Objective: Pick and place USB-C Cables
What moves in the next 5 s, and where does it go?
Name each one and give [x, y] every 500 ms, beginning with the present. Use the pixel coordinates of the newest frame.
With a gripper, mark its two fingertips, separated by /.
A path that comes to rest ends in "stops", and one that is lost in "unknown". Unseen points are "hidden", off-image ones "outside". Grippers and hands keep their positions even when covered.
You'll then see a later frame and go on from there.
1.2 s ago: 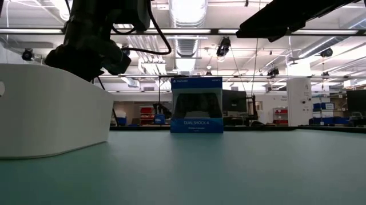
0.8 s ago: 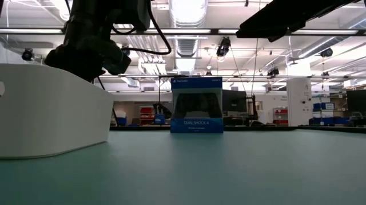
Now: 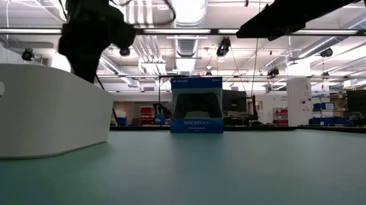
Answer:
robot's left gripper: [84, 88]/[88, 85] [123, 9]/outside [108, 4]/[108, 4] [97, 12]/[97, 12] [89, 23]/[89, 23] [83, 26]/[83, 26] [74, 29]/[74, 29] [75, 42]/[75, 42] [76, 42]/[76, 42] [77, 47]/[77, 47] [78, 53]/[78, 53]
robot's right gripper: [240, 30]/[236, 36] [241, 28]/[237, 32] [222, 34]/[222, 35] [218, 44]/[218, 44] [232, 40]/[232, 40] [255, 36]/[255, 36] [265, 41]/[265, 41] [273, 46]/[273, 46] [280, 49]/[280, 49] [286, 57]/[286, 57] [286, 61]/[286, 61]

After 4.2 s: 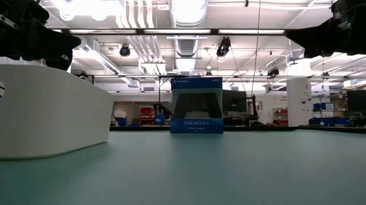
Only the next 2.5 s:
robot's left gripper: [76, 44]/[76, 44] [78, 49]/[78, 49] [78, 55]/[78, 55] [79, 60]/[79, 60] [79, 63]/[79, 63] [79, 64]/[79, 64]
robot's right gripper: [283, 44]/[283, 44] [286, 62]/[286, 62] stops

